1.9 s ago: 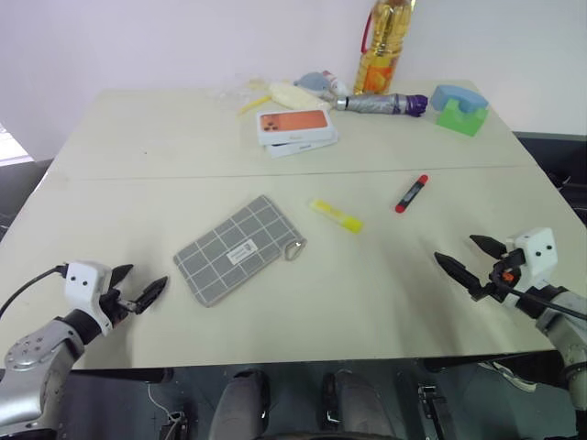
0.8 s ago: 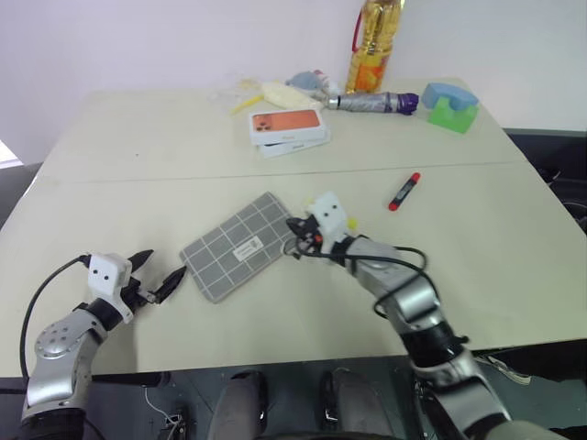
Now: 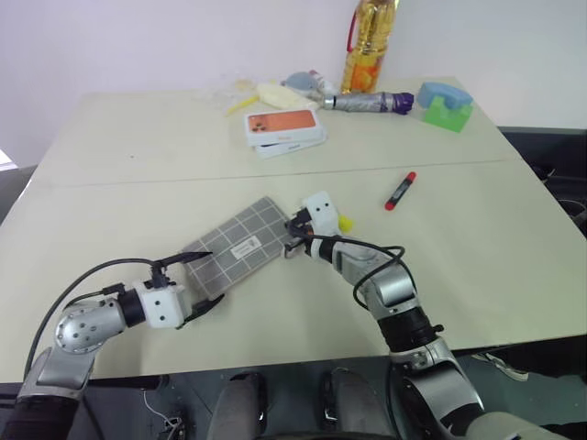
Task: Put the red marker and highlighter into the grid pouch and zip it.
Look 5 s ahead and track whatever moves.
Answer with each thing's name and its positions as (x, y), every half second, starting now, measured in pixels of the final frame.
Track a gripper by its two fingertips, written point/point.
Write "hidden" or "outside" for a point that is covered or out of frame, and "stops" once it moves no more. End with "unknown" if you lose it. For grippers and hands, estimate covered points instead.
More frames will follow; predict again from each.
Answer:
grey grid pouch: (240, 248) (242, 242) (246, 232) (254, 226) (257, 224) (258, 223) (262, 220) (275, 213) (284, 207) (288, 204) (282, 203)
left gripper: (213, 252)/(225, 294) (221, 258)/(214, 280) (227, 256)/(219, 269) (232, 246)/(228, 258) (234, 242)/(230, 254) (234, 241)/(231, 252) (239, 238)/(237, 249) (255, 233)/(254, 243) (263, 224)/(263, 233) (265, 218)/(265, 227) (258, 219)/(260, 226)
right gripper: (284, 224)/(291, 220) (286, 224)/(292, 220) (309, 217)/(333, 202) (300, 219)/(332, 205) (297, 220)/(328, 207) (301, 220)/(323, 210) (301, 221)/(307, 216) (276, 235)/(281, 230) (260, 241)/(264, 236) (256, 241)/(260, 236) (291, 239)/(306, 212)

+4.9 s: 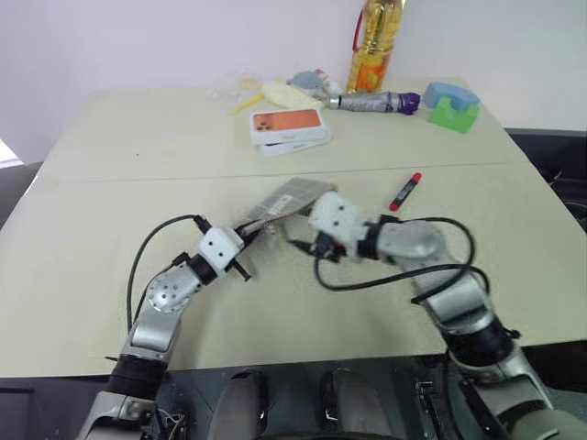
grey grid pouch: (284, 204) (273, 199) (267, 195) (277, 195) (287, 195) (289, 199) (298, 211) (305, 221) (296, 214) (288, 206) (287, 203)
yellow highlighter: (331, 214) (331, 214) (337, 212) (348, 205) (351, 202) (347, 208) (347, 222) (348, 235) hidden hidden hidden
left gripper: (260, 220)/(262, 227) (250, 215)/(252, 223) (244, 211)/(246, 219) (252, 211)/(255, 219) (260, 212)/(264, 220) (262, 219)/(267, 226) (271, 229)/(273, 236) (279, 233)/(278, 242) (273, 228)/(274, 236) (268, 223)/(269, 231) (267, 220)/(269, 228)
right gripper: (286, 241)/(299, 213) (312, 233)/(332, 211) (337, 225)/(354, 212) (352, 218)/(362, 209) (354, 216)/(365, 206) (351, 223)/(362, 212) (350, 234)/(359, 222) (355, 238)/(365, 223) (368, 222)/(383, 207) (381, 205)/(401, 190) (384, 204)/(402, 191)

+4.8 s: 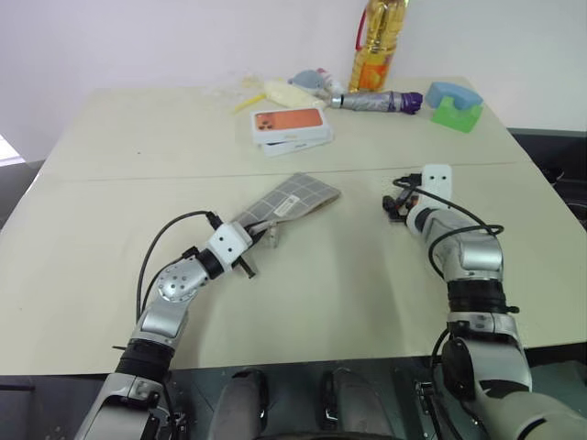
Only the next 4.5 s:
grey grid pouch: (284, 203) (292, 203) (299, 203) (307, 216) (322, 230) (322, 201) (325, 197) (324, 196) (309, 210) (304, 224)
red and black marker: (406, 192) (386, 204) (365, 217) (358, 228) (341, 247) hidden hidden hidden hidden hidden
left gripper: (266, 220)/(268, 228) (269, 219)/(272, 227) (271, 218)/(276, 225) (282, 230)/(283, 238) (296, 241)/(294, 250) (286, 212)/(293, 219) (289, 209)/(297, 215) (290, 210)/(296, 216) (277, 225)/(280, 238) (242, 236)/(261, 264)
right gripper: (385, 197)/(406, 183) (381, 214)/(395, 203) (377, 232)/(384, 222) (368, 238)/(373, 228) (341, 246)/(349, 230) (332, 239)/(357, 198) (319, 227)/(333, 207) (336, 212)/(341, 209) (434, 201)/(444, 193) (389, 246)/(419, 225)

